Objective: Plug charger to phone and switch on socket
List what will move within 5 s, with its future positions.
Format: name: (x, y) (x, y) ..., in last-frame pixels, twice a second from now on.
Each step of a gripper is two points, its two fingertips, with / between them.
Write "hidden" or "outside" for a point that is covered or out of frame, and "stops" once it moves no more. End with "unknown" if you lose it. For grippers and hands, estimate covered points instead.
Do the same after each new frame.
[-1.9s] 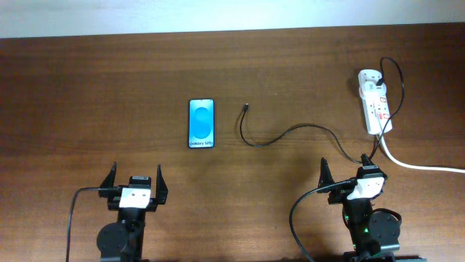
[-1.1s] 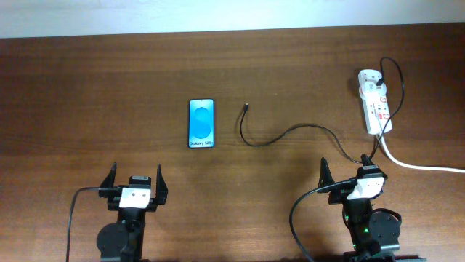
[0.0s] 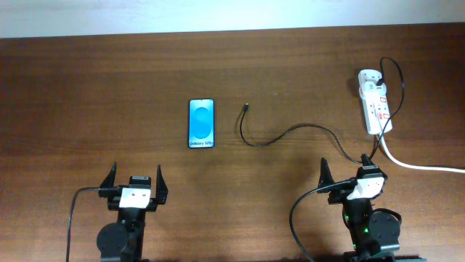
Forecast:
blue-screen smartphone: (201, 123) (201, 123) (201, 123) (201, 123) (201, 123) (202, 120) (204, 106) (204, 98) (214, 90) (220, 88) (207, 95)
robot's left gripper: (116, 165)/(157, 168) (116, 165)/(157, 168) (125, 147)/(167, 157) (195, 85)/(224, 97) (181, 117)/(212, 115) (188, 124)/(219, 124) (194, 117)/(218, 117) (198, 94)/(223, 90) (218, 112)/(233, 88) (217, 103)/(227, 75) (206, 106)/(217, 81)
robot's right gripper: (324, 159)/(362, 155) (324, 159)/(362, 155) (324, 159)/(362, 155) (324, 159)/(362, 155) (324, 159)/(362, 155) (324, 159)/(362, 155) (324, 159)/(362, 155) (324, 159)/(362, 155) (324, 159)/(362, 155) (321, 149)/(357, 143) (300, 105)/(330, 106)

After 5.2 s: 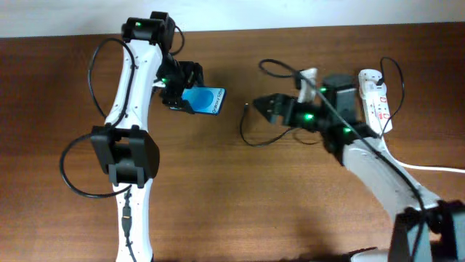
blue-screen smartphone: (198, 99) (233, 114) (239, 118) (259, 94) (284, 53) (272, 42) (195, 55) (189, 77) (194, 84) stops
robot's left gripper: (194, 111)/(203, 88) (226, 123)/(239, 102) (231, 124)/(245, 103) (237, 111)/(237, 111) (257, 50)/(264, 33) (276, 28)/(276, 27) (196, 47)/(197, 47) (194, 73)/(194, 73) (202, 78)/(202, 77) stops
robot's right gripper: (259, 102)/(277, 106) (237, 111)/(247, 118) (240, 114)/(245, 117) (254, 109)/(254, 109) (285, 48)/(285, 48) (274, 41)/(273, 44) (255, 89)/(280, 105) (238, 114)/(252, 123) (241, 114)/(246, 117) (238, 112)/(242, 115) (248, 113)/(248, 113)

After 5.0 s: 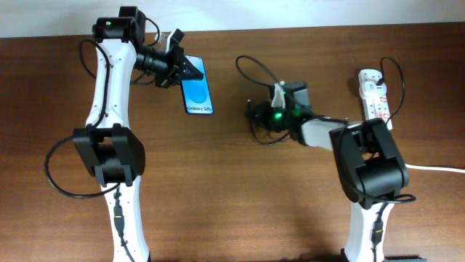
blue-screen smartphone: (195, 85) (205, 40) (215, 23) (224, 25) (223, 26) (223, 26) (225, 27) (228, 29) (230, 30) (225, 54) (220, 77)
black charger cable plug: (248, 105) (236, 89) (231, 76) (233, 65) (233, 66) (233, 67) (233, 67) (234, 67) (235, 67) (231, 88) (227, 108)
robot's left gripper: (202, 77)/(202, 77) (212, 30)/(212, 30) (232, 10)/(232, 9) (232, 11)/(232, 10) (238, 13)/(238, 12) (231, 11)/(231, 10) (233, 10)/(233, 9) (234, 12)/(234, 12) (240, 13)/(240, 12) (243, 11)/(243, 10) (222, 22)/(221, 22)
robot's right gripper: (248, 113)/(248, 113) (260, 101)/(260, 101) (226, 86)/(226, 86) (232, 81)/(232, 81) (231, 82)/(231, 82) (231, 82)/(232, 82) (230, 82)/(230, 82) (230, 82)/(230, 82) (230, 81)/(230, 81) (237, 78)/(237, 78) (251, 80)/(258, 82)

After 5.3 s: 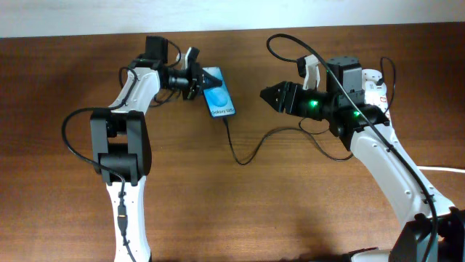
blue-screen smartphone: (217, 92) (209, 107) (206, 114) stops
black charger cable plug: (225, 121) (217, 135) (214, 141) stops
robot's left gripper: (222, 80)/(222, 80) (203, 109)/(212, 103) (150, 59)/(175, 53) (139, 67)/(176, 58) stops
robot's right gripper: (263, 93)/(275, 96) (264, 99)/(276, 102) (293, 84)/(312, 88) (440, 72)/(464, 91) (396, 93)/(423, 110) (385, 98)/(412, 113) (382, 99)/(409, 114) (387, 99)/(415, 116) (392, 24)/(434, 31) (334, 109)/(374, 104) (350, 168)/(397, 162)

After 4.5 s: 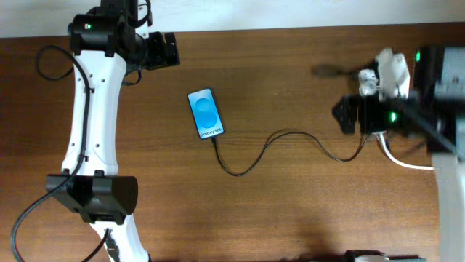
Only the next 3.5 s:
robot's left gripper: (139, 67)/(176, 58) (139, 67)/(176, 58) (139, 67)/(176, 58) (139, 67)/(176, 58) (139, 66)/(176, 57) (113, 123)/(157, 129) (124, 163)/(164, 168) (124, 164)/(165, 168)
robot's right gripper: (334, 109)/(374, 104) (350, 168)/(397, 162) (343, 145)/(387, 141) (328, 158)/(366, 155) stops

